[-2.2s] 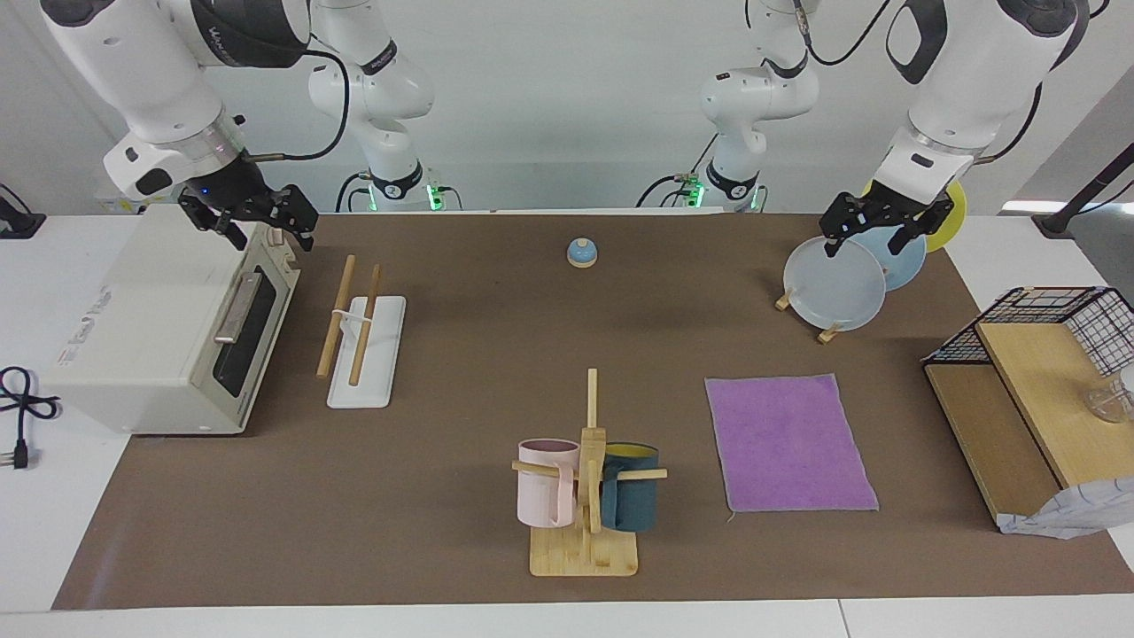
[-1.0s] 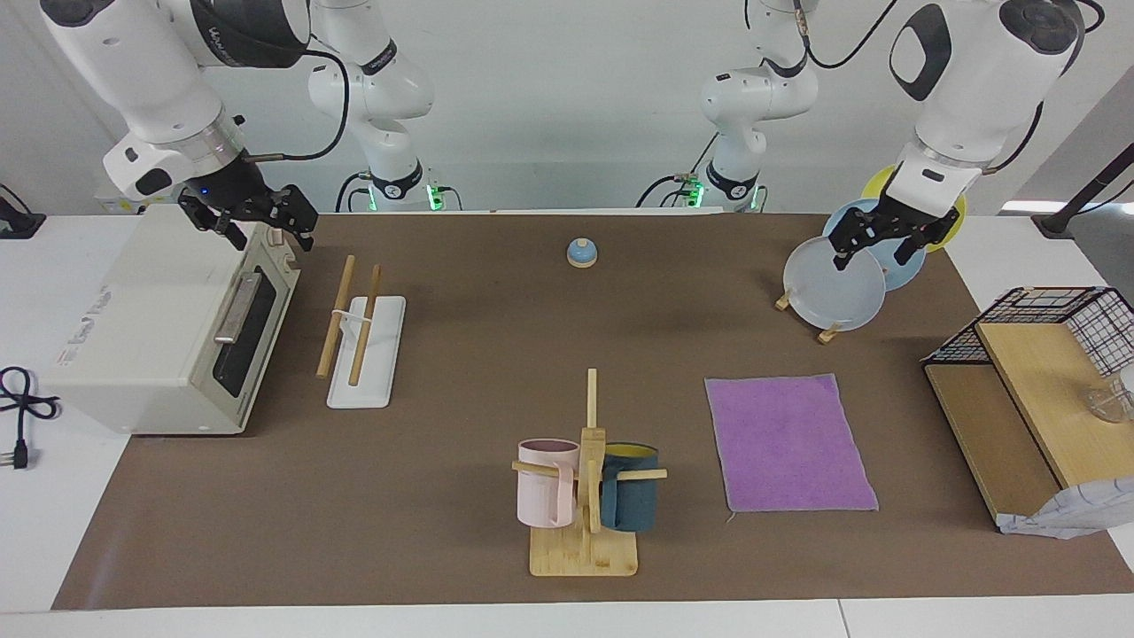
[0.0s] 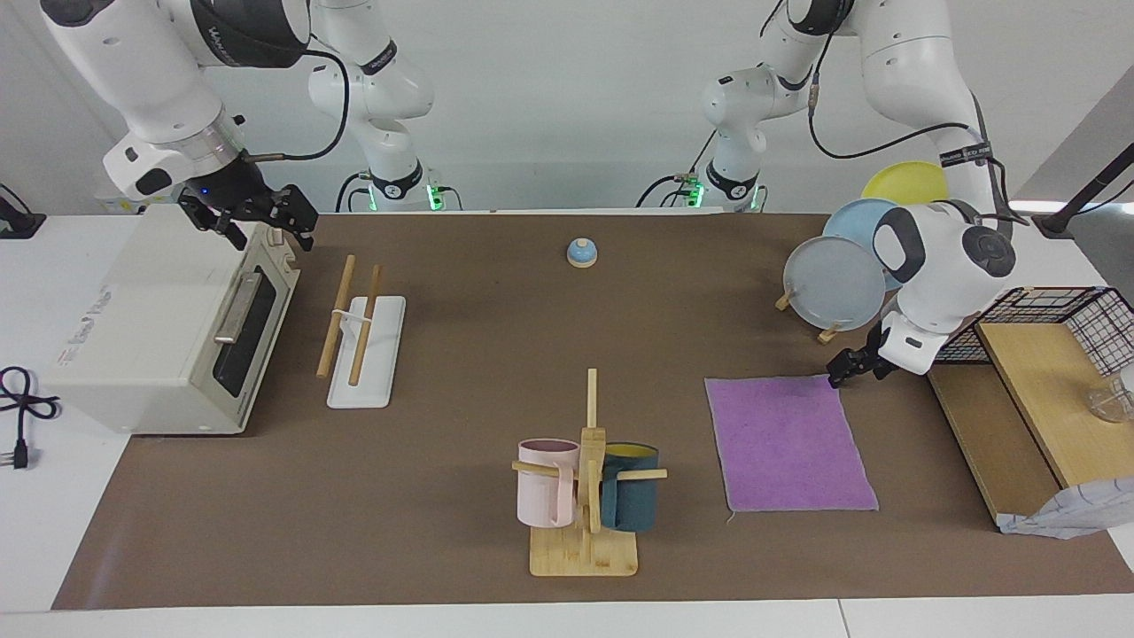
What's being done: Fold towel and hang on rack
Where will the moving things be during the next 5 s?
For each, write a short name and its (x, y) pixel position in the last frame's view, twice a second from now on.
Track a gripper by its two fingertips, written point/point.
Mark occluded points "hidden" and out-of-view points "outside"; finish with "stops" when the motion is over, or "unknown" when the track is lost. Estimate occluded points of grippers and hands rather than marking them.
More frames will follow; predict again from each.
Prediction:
purple and grey towel: (788, 443) (788, 443) (788, 443) (788, 443) (788, 443) (774, 445) (756, 445) (747, 441) stops
robot's left gripper: (832, 390)/(871, 382) (824, 399)/(852, 393) (824, 400)/(843, 396) (832, 399)/(832, 399) (833, 400)/(833, 400) (804, 395)/(805, 395) (718, 390)/(721, 390) (740, 387)/(774, 385) (765, 389)/(810, 388) (740, 401)/(779, 400) (739, 402)/(759, 402)
robot's right gripper: (245, 245)/(306, 246) (245, 245)/(306, 246) (244, 245)/(306, 246) (256, 246)/(316, 245) (280, 252)/(336, 247) (312, 260)/(360, 258) (316, 260)/(363, 258) (347, 264)/(394, 264) (416, 267)/(455, 273) (466, 266)/(496, 278) (474, 265)/(502, 279)

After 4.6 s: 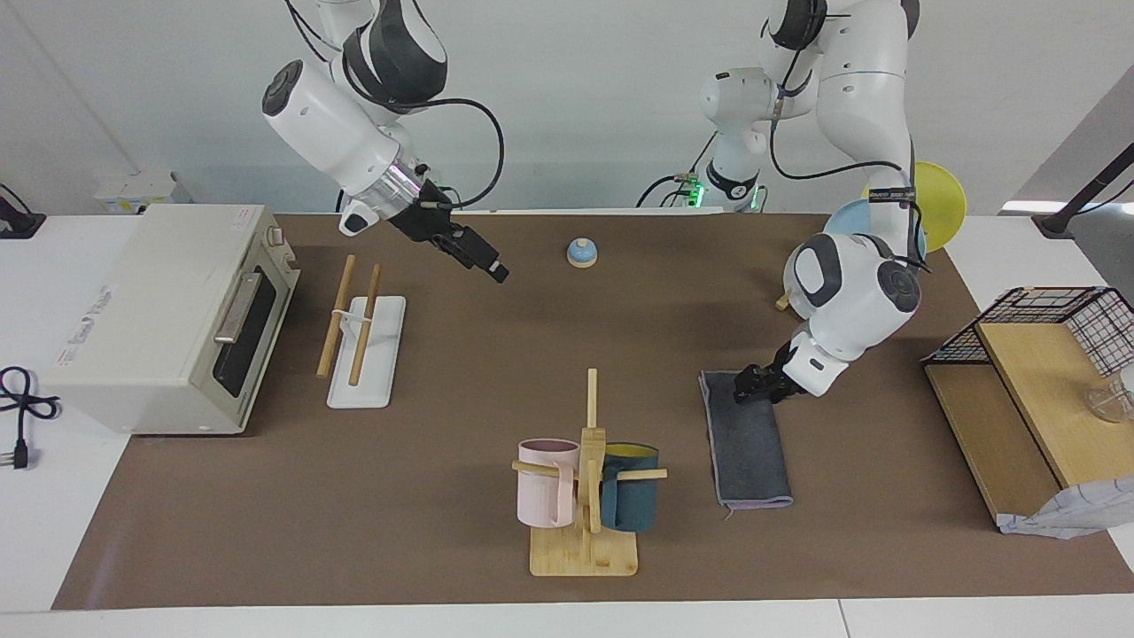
purple and grey towel: (746, 440) (741, 441) (746, 442) (762, 424) (759, 382) (716, 341) (667, 322) stops
robot's left gripper: (739, 401)/(775, 401) (741, 403)/(757, 403) (752, 403)/(753, 403) (775, 394)/(776, 394) (766, 353)/(766, 352) (713, 310)/(713, 309) (670, 296)/(669, 295) stops
robot's right gripper: (471, 266)/(500, 278) (475, 265)/(503, 279) (486, 263)/(509, 280) (501, 260)/(513, 283) (512, 259)/(517, 287) (584, 248)/(586, 276) (625, 279)/(628, 307) (650, 282)/(657, 308) (648, 281)/(657, 308) (646, 290)/(655, 316) (660, 315)/(664, 325)

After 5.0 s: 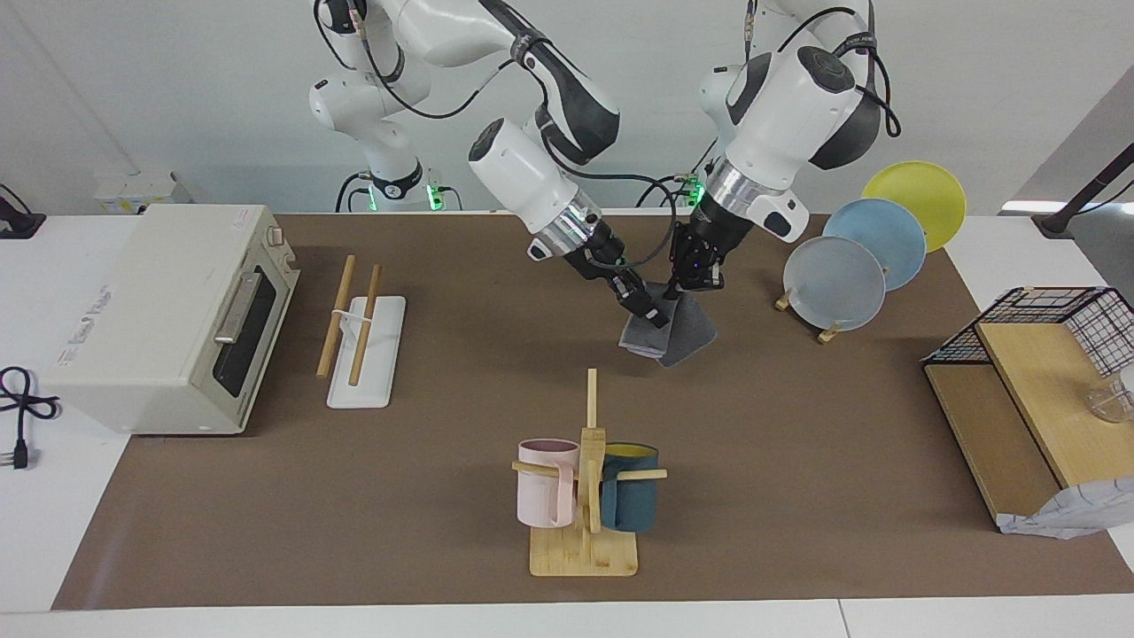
purple and grey towel: (668, 326) (664, 327) (586, 346) (461, 343) (378, 325) (351, 318) (344, 316) (347, 317) (361, 321) stops
robot's left gripper: (671, 298)/(670, 297) (671, 298)/(670, 297) (669, 307)/(656, 277) (709, 321)/(711, 285) (791, 323)/(823, 303) (824, 287)/(877, 277) (816, 273)/(871, 267) (855, 264)/(910, 256) stops
robot's right gripper: (660, 313)/(664, 324) (657, 323)/(657, 323) (587, 332)/(588, 333) (455, 320)/(456, 320) (345, 311)/(347, 311) (310, 309)/(311, 309) (292, 310)/(293, 310) (281, 309)/(283, 309) (260, 306)/(302, 308) (234, 269)/(296, 272) (236, 240)/(300, 242)

